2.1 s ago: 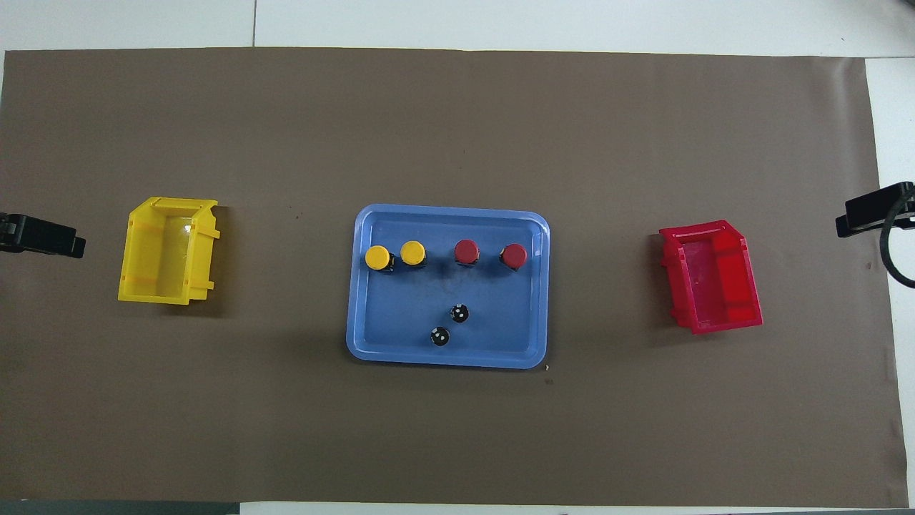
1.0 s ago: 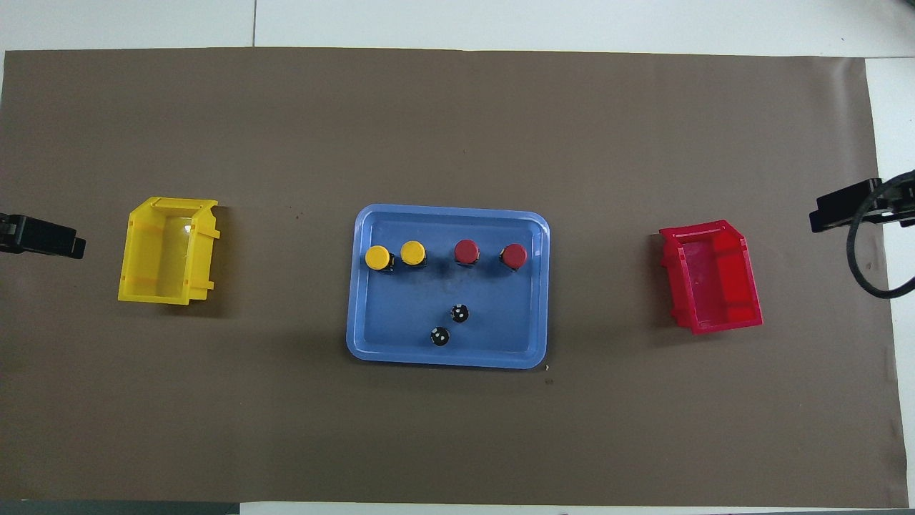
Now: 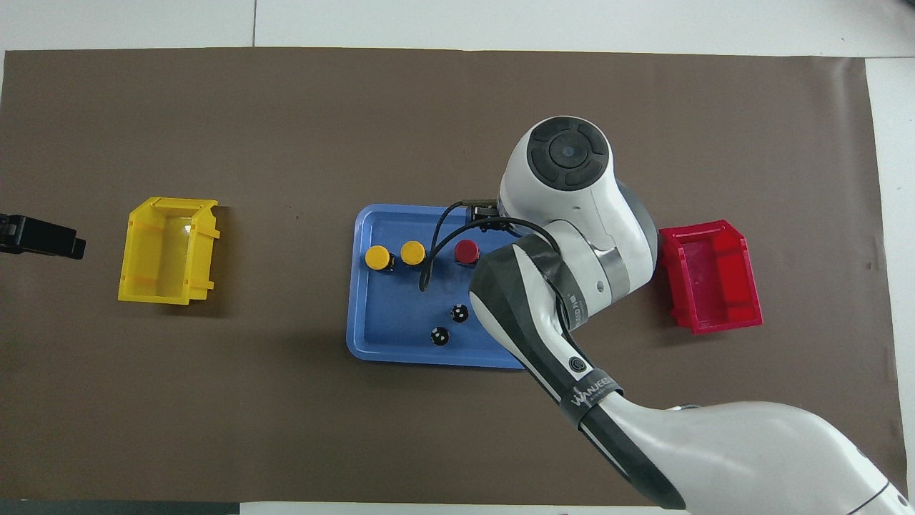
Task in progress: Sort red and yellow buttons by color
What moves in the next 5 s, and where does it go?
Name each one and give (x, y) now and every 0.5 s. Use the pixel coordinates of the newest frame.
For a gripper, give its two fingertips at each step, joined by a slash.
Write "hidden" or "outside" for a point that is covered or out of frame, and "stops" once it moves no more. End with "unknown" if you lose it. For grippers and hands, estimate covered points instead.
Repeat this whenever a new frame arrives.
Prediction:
red push button: hidden (513, 256) hidden hidden (681, 245) (736, 277) (723, 297) (719, 303) stops
robot's left gripper: (75, 247)/outside (75, 248)/outside (76, 249)/outside (90, 256)/(13, 250) (258, 247)/(188, 249) (366, 255)/(314, 259) (386, 250)/(341, 255) (392, 247)/(350, 252) (397, 251)/(356, 256) (396, 255)/(362, 259) (380, 260)/(357, 263)
robot's right gripper: (542, 226)/(487, 224) (544, 248)/(499, 246) (534, 256)/(500, 255) (538, 232)/(513, 231) (715, 244)/(687, 248) (756, 272)/(732, 278) (733, 291)/(710, 296) (731, 297)/(709, 302) (739, 295)/(707, 303) (764, 261)/(728, 270) (766, 224)/(721, 234)

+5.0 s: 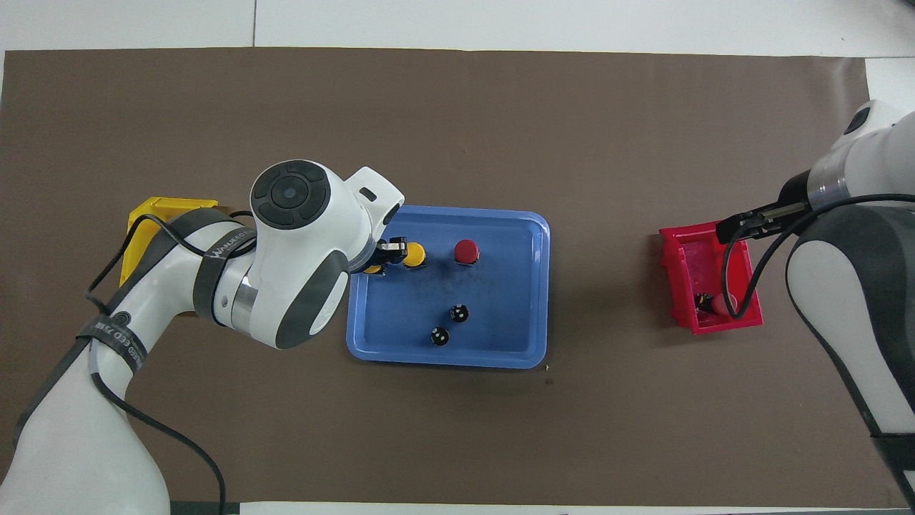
red push button: (466, 253) (466, 253) (466, 253) hidden hidden hidden hidden hidden (713, 253) (715, 259) (712, 265)
yellow push button: (376, 262) (217, 245) (150, 246) (157, 262) (159, 268) (161, 270) (162, 270) (162, 270) hidden hidden hidden
robot's left gripper: (381, 260)/(357, 262) (245, 246)/(219, 248) (149, 243)/(125, 244) (164, 259)/(141, 259) (166, 265)/(144, 266) (172, 266)/(140, 267) (155, 257)/(111, 258) (86, 261)/(12, 251) (192, 235)/(119, 232) (395, 240)/(338, 242) (440, 253)/(388, 256)
robot's right gripper: (766, 224)/(721, 235) (675, 207)/(614, 214) (507, 231)/(453, 231) (490, 250)/(442, 252) (485, 254)/(448, 257) (482, 250)/(451, 253) (487, 232)/(463, 233) (680, 192)/(652, 195) (730, 232)/(705, 235) (722, 257)/(698, 259) (721, 263)/(698, 266)

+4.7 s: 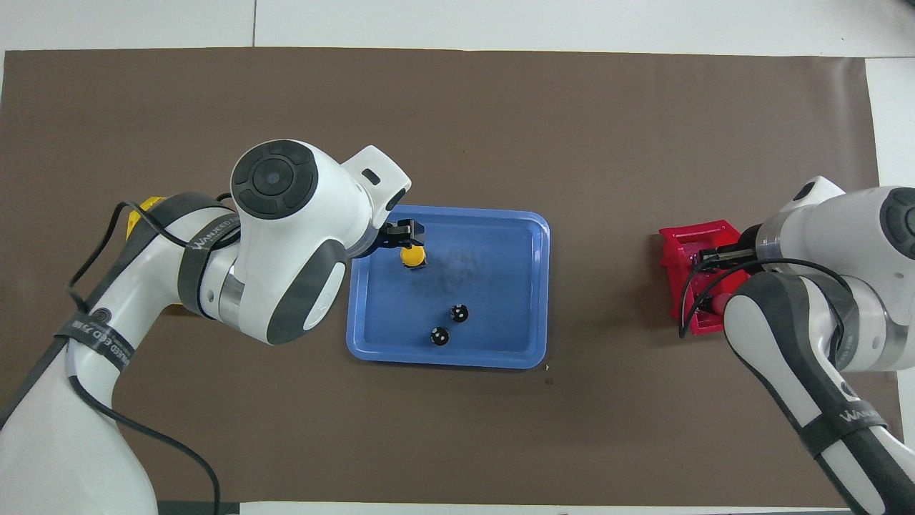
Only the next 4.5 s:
yellow push button: (413, 255) (413, 255) (413, 255) (387, 244) (287, 216) (170, 202) (162, 214) (165, 223) stops
robot's left gripper: (418, 242)/(362, 245) (436, 253)/(389, 256) (428, 253)/(398, 255) (419, 250)/(396, 252) (289, 209)/(263, 212) (161, 193)/(134, 193) (157, 210)/(133, 208) (177, 225)/(154, 223) (177, 218)/(140, 214) (129, 209)/(71, 203)
robot's right gripper: (728, 258)/(705, 260) (719, 266)/(696, 268) (766, 247)/(709, 253) (873, 222)/(797, 229) outside/(845, 216) outside/(844, 215) (911, 210)/(830, 216) stops

